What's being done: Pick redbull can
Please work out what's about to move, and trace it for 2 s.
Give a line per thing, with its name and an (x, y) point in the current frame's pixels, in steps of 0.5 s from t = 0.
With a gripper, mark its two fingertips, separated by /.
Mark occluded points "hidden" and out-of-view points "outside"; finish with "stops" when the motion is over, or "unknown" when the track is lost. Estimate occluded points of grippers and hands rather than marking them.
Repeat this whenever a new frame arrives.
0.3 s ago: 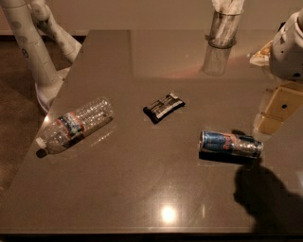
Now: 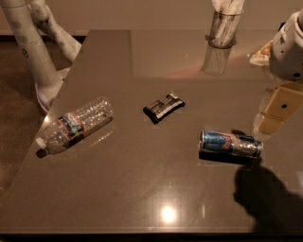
robot gripper: (252, 61)/(259, 138) (235, 83)/(246, 157) (224, 106)/(238, 177) (222, 118)/(233, 178) (223, 133)/(226, 162)

